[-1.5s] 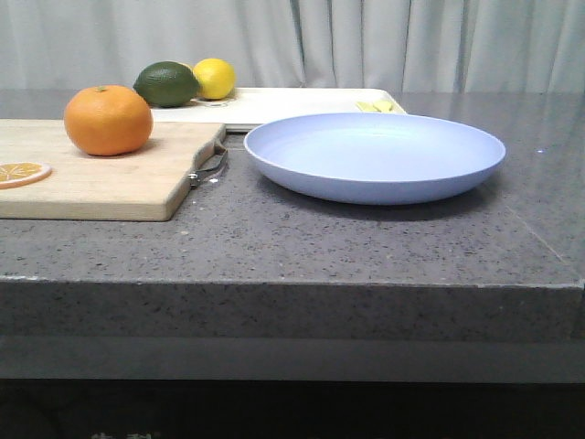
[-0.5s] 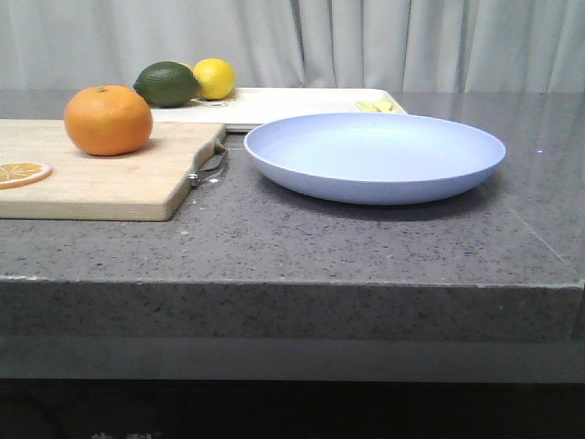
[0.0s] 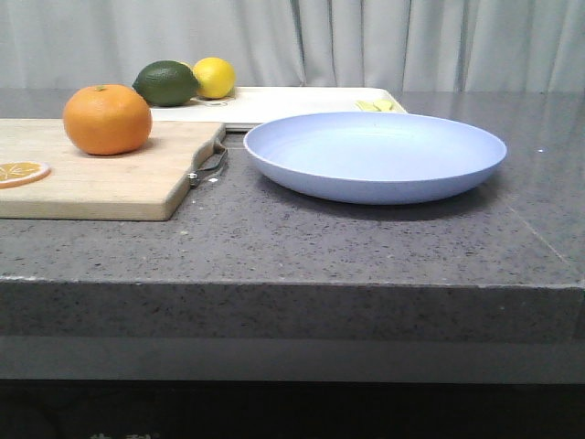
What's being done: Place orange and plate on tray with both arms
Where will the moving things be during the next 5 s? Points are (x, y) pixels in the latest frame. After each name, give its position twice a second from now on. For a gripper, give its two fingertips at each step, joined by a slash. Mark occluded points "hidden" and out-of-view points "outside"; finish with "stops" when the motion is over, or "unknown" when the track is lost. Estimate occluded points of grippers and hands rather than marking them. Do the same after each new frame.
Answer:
orange: (108, 120) (108, 120) (108, 120) (108, 120) (108, 120) (108, 120) (108, 120) (150, 66) (294, 66) (346, 121) (348, 126)
robot's left gripper: outside outside outside outside (33, 97)/(107, 92) (145, 148)/(204, 149) (153, 200)/(211, 202) (169, 175)/(217, 176) (358, 146)/(413, 151) (394, 202)/(456, 214) (399, 134)/(464, 142)

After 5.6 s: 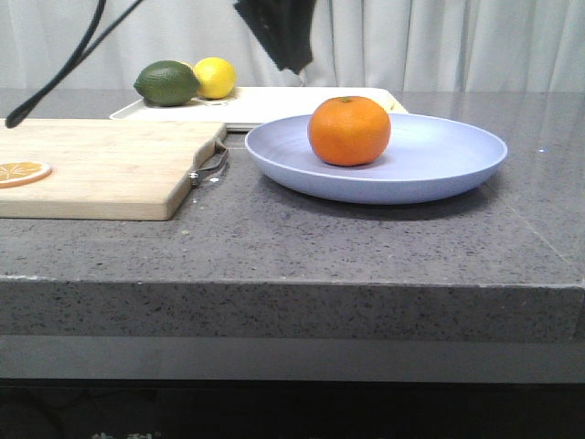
orange: (349, 131) (349, 131) (349, 131) (349, 131) (342, 122) (326, 101) (310, 79) (273, 25) (263, 56) (266, 76) (264, 81)
light blue plate: (375, 157) (375, 157) (375, 157) (375, 157) (368, 147) (351, 124) (334, 100) (290, 45) (274, 73) (275, 92) (273, 97)
robot's left gripper: (367, 140)/(367, 140) (197, 119)/(197, 119) outside outside stops
robot's right gripper: outside outside outside outside (493, 92)/(567, 99) (463, 134)/(493, 138) (455, 103)/(460, 104) (384, 24)/(388, 26) (355, 78)/(358, 79) (355, 90)/(358, 92) (360, 54)/(383, 67)

